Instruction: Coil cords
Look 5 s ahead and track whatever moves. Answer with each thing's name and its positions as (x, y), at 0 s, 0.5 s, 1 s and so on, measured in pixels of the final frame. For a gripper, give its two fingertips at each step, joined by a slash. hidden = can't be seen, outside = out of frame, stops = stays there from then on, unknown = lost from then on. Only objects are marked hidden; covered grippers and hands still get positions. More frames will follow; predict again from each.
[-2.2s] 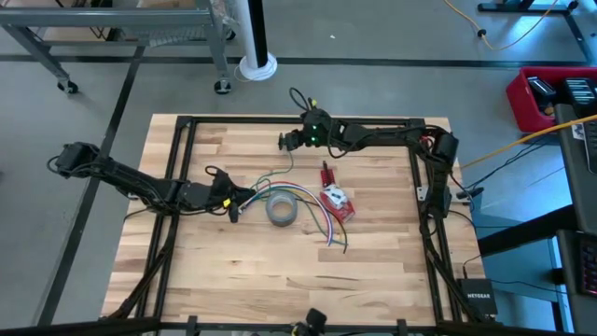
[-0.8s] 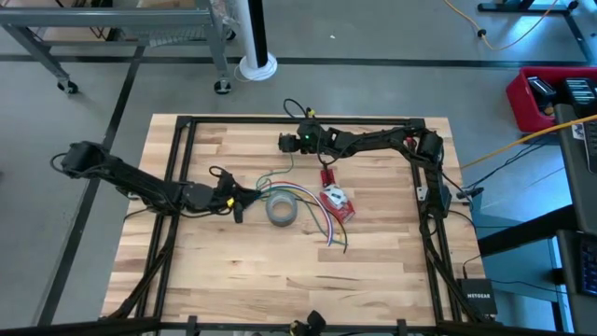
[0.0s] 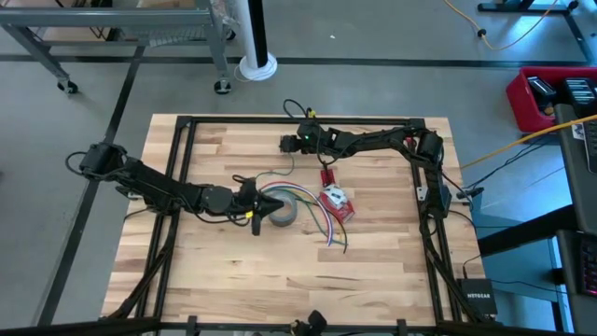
black wire spool: (290, 144) (289, 144) (289, 145) (289, 145) (288, 146) (285, 146) (284, 146) (274, 140) (267, 138) (262, 136) (259, 138)
thin green wire: (273, 173) (273, 173) (274, 173) (274, 173) (274, 173) (274, 173) (274, 173) (272, 169) (268, 167) (264, 164) (261, 164)
robot's left gripper: (283, 203)/(284, 205) (283, 184)/(284, 186) (284, 188)/(284, 189) (284, 191)/(284, 192) (284, 191)/(284, 192) (284, 191)/(284, 192) (277, 183)/(278, 184) (269, 179)/(271, 182) (262, 161)/(268, 167) (259, 162)/(265, 166) (270, 160)/(273, 164)
robot's right gripper: (287, 142)/(294, 143) (288, 141)/(295, 142) (284, 148)/(291, 149) (287, 143)/(294, 145) (289, 143)/(294, 144) (291, 144)/(291, 144) (290, 143)/(290, 143) (282, 138)/(282, 138) (277, 136)/(277, 136) (272, 133)/(272, 133) (271, 136)/(271, 136)

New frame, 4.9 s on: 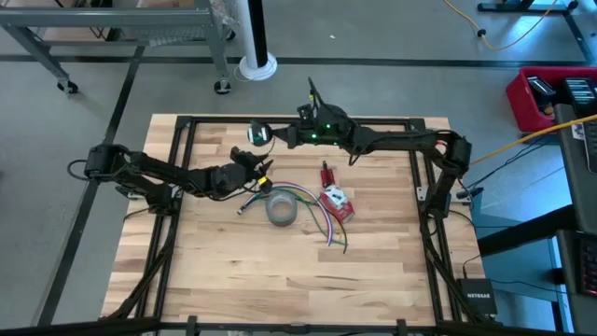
black wire spool: (259, 134) (256, 150) (253, 162) (252, 161) (253, 151) (252, 151) (251, 153) (255, 145) (262, 138) (266, 139) (269, 143)
thin green wire: (262, 162) (258, 169) (256, 174) (256, 174) (257, 168) (256, 168) (257, 168) (262, 163) (271, 159) (278, 157) (281, 159)
robot's left gripper: (269, 157)/(273, 161) (256, 165)/(259, 166) (259, 171)/(261, 172) (264, 172)/(270, 176) (266, 167)/(272, 172) (262, 157)/(268, 162) (262, 155)/(268, 159) (267, 164)/(268, 164) (274, 165)/(275, 166) (284, 164)/(284, 164) (284, 164)/(284, 164)
robot's right gripper: (270, 132)/(270, 132) (269, 146)/(269, 146) (263, 162)/(263, 162) (264, 159)/(264, 159) (267, 142)/(267, 142) (264, 148)/(264, 148) (263, 150)/(263, 150) (267, 141)/(267, 140) (274, 134)/(274, 134) (277, 138)/(277, 138) (279, 141)/(279, 141)

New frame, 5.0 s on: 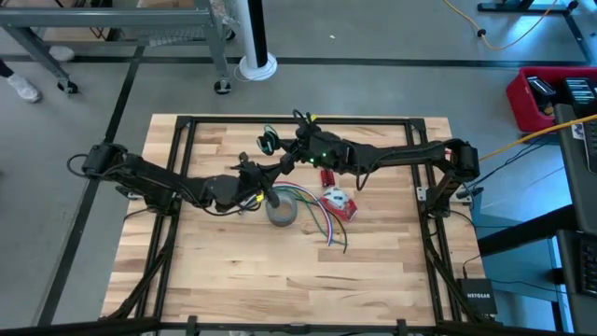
black wire spool: (269, 143) (271, 134) (271, 135) (271, 133) (274, 127) (273, 136) (270, 142) (267, 146) (268, 148) (271, 139) (271, 129)
thin green wire: (281, 159) (285, 159) (280, 158) (285, 158) (285, 160) (284, 162) (281, 163) (269, 162) (255, 160) (248, 160) (255, 163)
robot's left gripper: (284, 164)/(284, 164) (282, 177)/(282, 177) (276, 166)/(276, 166) (280, 175)/(280, 175) (279, 197)/(279, 197) (275, 197)/(275, 197) (274, 182)/(274, 182) (264, 173)/(264, 173) (245, 168)/(245, 168) (237, 172)/(237, 172) (243, 182)/(243, 182)
robot's right gripper: (279, 141)/(279, 141) (283, 132)/(283, 132) (283, 134)/(283, 134) (282, 132)/(282, 132) (287, 124)/(287, 124) (284, 128)/(284, 128) (285, 140)/(285, 140) (277, 145)/(277, 145) (278, 145)/(278, 145) (283, 136)/(283, 136) (282, 122)/(282, 122)

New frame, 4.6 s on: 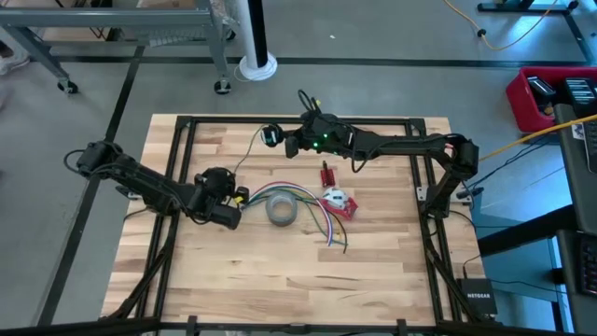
black wire spool: (271, 135) (271, 127) (271, 127) (271, 133) (273, 141) (273, 146) (272, 147) (270, 145) (269, 142) (280, 161) (289, 167)
thin green wire: (247, 161) (257, 164) (271, 166) (281, 166) (280, 168) (269, 166) (256, 168) (254, 170) (255, 172) (258, 168) (260, 166)
robot's left gripper: (236, 175)/(236, 175) (247, 183)/(247, 183) (273, 185)/(273, 185) (285, 178)/(285, 178) (281, 169)/(281, 169) (269, 152)/(269, 152) (245, 146)/(245, 146) (235, 151)/(235, 151) (244, 169)/(244, 169) (245, 163)/(245, 163) (246, 163)/(246, 163)
robot's right gripper: (283, 132)/(283, 132) (283, 121)/(283, 121) (282, 123)/(282, 123) (282, 129)/(282, 129) (283, 137)/(283, 137) (283, 142)/(283, 142) (282, 143)/(282, 143) (281, 142)/(281, 142) (277, 130)/(277, 130) (274, 138)/(274, 138) (295, 145)/(295, 145)

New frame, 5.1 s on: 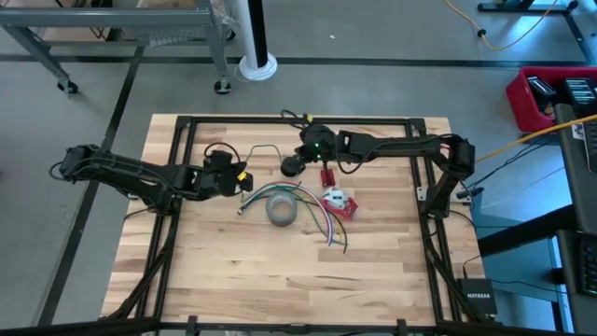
black wire spool: (290, 167) (289, 167) (281, 168) (281, 168) (280, 168) (280, 168) (279, 166) (277, 164) (273, 161) stops
robot's right gripper: (296, 150)/(296, 150) (291, 162)/(294, 160) (294, 168)/(297, 165) (292, 166)/(294, 163) (287, 168)/(287, 164) (288, 169)/(289, 165) (287, 172)/(288, 169) (286, 167)/(286, 163) (284, 165)/(284, 161) (281, 162)/(281, 158) (277, 163)/(277, 159)

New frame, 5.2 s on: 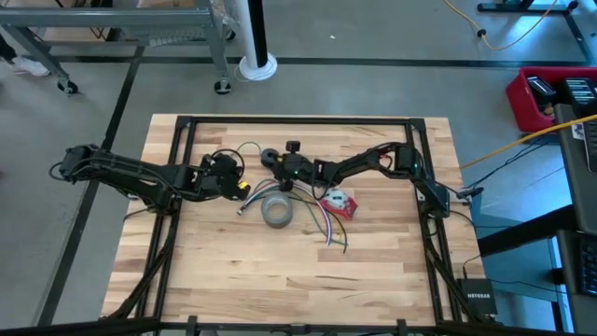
black wire spool: (270, 158) (270, 158) (276, 141) (301, 146) (326, 150) (357, 153) (351, 159) (344, 162) (337, 160) stops
thin green wire: (250, 163) (250, 162) (249, 154) (259, 158) (269, 162) (290, 164) (295, 163) (298, 161) (295, 158) (293, 155) (293, 154)
robot's left gripper: (242, 168)/(243, 168) (242, 168)/(243, 168) (241, 168)/(242, 168) (240, 168)/(240, 169) (240, 168)/(240, 169) (240, 168)/(241, 169) (247, 168)/(248, 168) (270, 174)/(272, 176) (284, 167)/(288, 173) (284, 161)/(289, 166) (286, 155)/(291, 161)
robot's right gripper: (275, 160)/(276, 156) (276, 154)/(276, 153) (285, 137)/(285, 137) (309, 144)/(310, 144) (335, 150)/(335, 150) (367, 155)/(367, 155) (356, 167)/(356, 167) (349, 165)/(349, 165) (342, 163)/(342, 163) (339, 158)/(339, 158) (339, 159)/(339, 159)

